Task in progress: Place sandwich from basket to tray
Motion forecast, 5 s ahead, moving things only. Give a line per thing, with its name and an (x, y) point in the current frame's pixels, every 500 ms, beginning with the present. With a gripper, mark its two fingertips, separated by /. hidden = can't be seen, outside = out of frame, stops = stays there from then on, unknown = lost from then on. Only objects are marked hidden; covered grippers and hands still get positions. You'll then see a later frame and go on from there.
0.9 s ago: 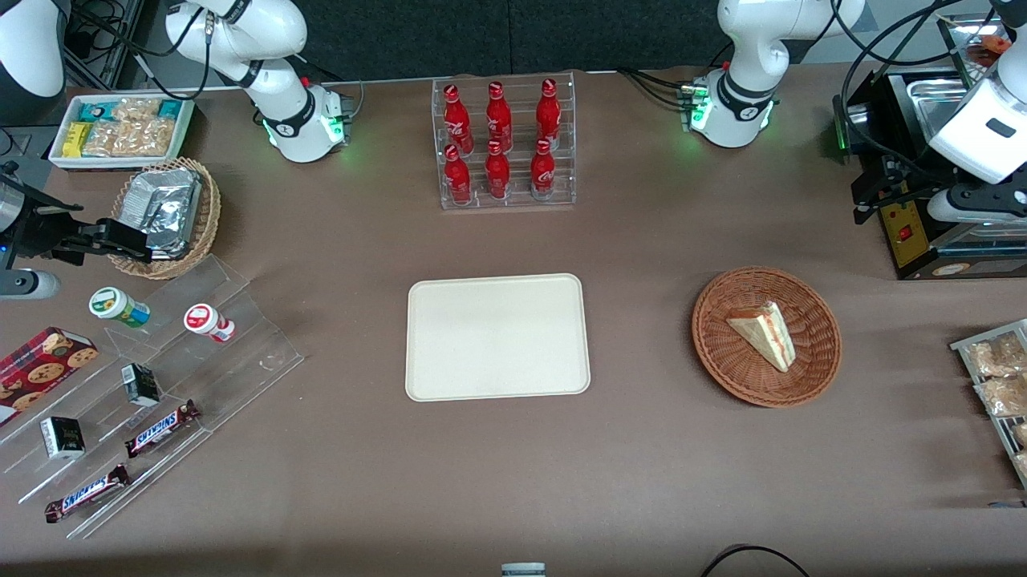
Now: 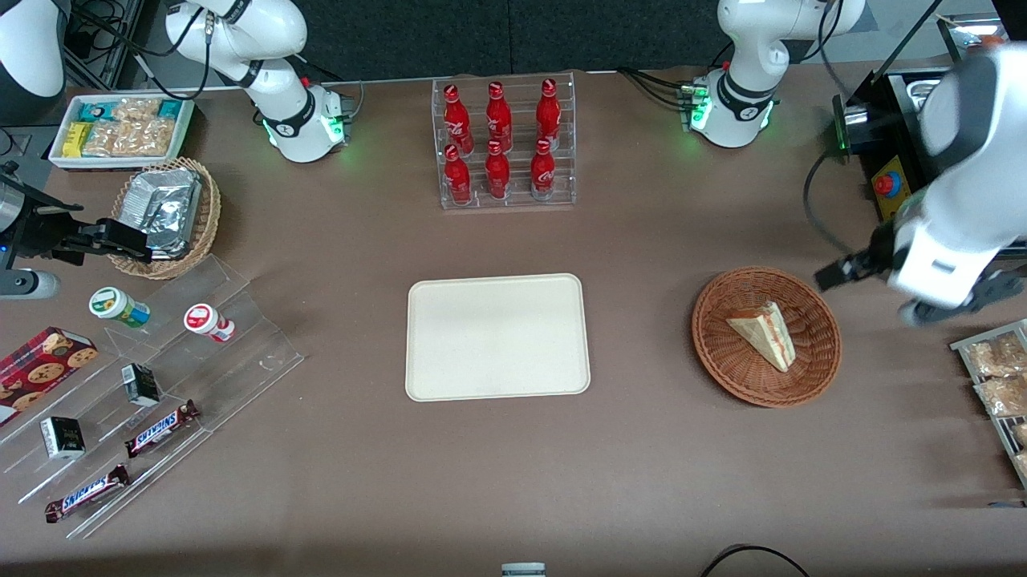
triangular sandwich: (765, 333) (765, 333) (765, 333) (765, 333) (769, 337) (715, 335) (615, 330) (540, 330) (511, 326) (505, 324) (504, 322)
gripper: (822, 286)/(877, 265) (783, 335)/(824, 307) (758, 338)/(794, 311) (748, 332)/(780, 307) (762, 333)/(775, 322) (723, 313)/(733, 307) (603, 292)/(613, 290) (532, 305)/(540, 304) (509, 305)/(517, 305) (499, 309)/(517, 310) (515, 319)/(560, 319)

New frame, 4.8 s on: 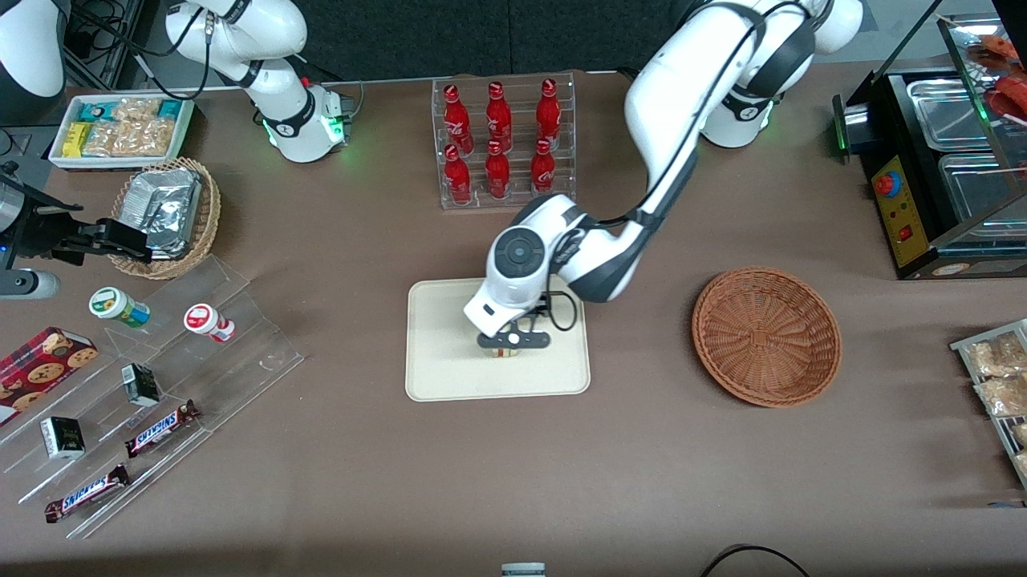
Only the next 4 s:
gripper: (493, 318)/(532, 317) (584, 311)/(631, 313) (676, 298)/(723, 302) (779, 260)/(833, 264) (828, 220)/(891, 221) (846, 214)/(913, 213) (853, 213)/(920, 213) (857, 212)/(924, 212) (863, 205)/(932, 205)

